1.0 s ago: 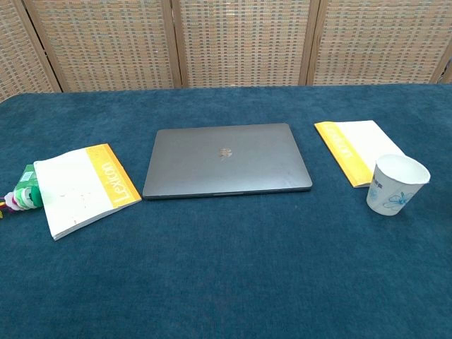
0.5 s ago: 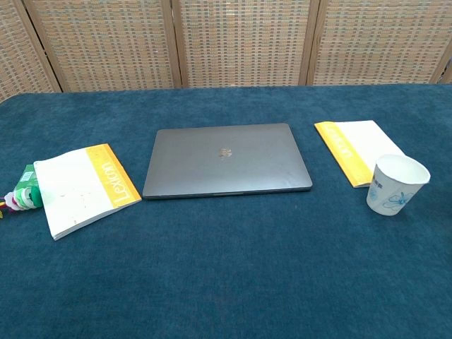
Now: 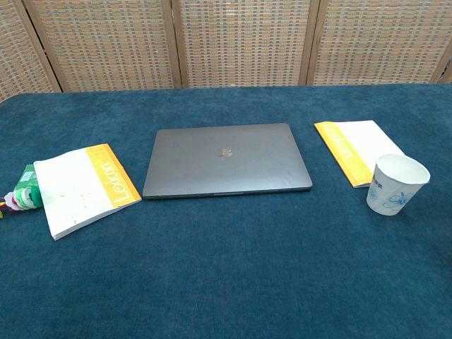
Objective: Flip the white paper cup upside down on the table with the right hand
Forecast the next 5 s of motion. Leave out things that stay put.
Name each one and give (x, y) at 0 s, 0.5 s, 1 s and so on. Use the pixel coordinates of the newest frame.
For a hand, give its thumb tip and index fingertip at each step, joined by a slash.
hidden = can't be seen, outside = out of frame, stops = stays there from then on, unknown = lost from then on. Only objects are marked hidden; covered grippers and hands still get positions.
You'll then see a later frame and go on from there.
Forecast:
white paper cup with blue flowers: (397, 184) (397, 184) (397, 184) (397, 184) (393, 182) (373, 171) (355, 174) (367, 182) (374, 187) stops
right robot hand: outside (450, 193)/(411, 124) (416, 188)/(386, 135) (406, 193)/(382, 148) (401, 194)/(385, 155) (383, 183)/(371, 142) (365, 184)/(361, 149) (378, 195)/(372, 160) (392, 207)/(380, 146) (372, 214)/(357, 152) (357, 209)/(344, 162)

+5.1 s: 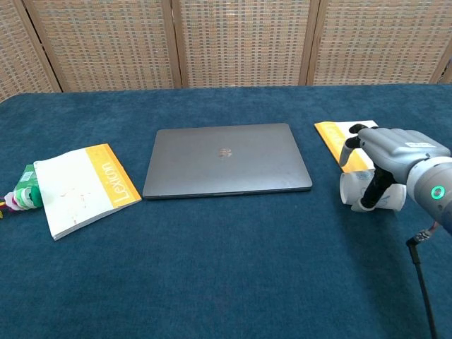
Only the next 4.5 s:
white paper cup with blue flowers: (374, 188) (374, 189) (376, 187) (364, 178) (361, 161) (389, 175) (406, 183) (414, 186) stops
right robot hand: (352, 208)/(341, 165) (343, 205)/(337, 169) (351, 202)/(347, 173) (341, 184)/(341, 156) (343, 156)/(348, 130) (373, 168)/(377, 145) (401, 175)/(404, 148) (430, 177)/(428, 134) (443, 175)/(438, 119) outside

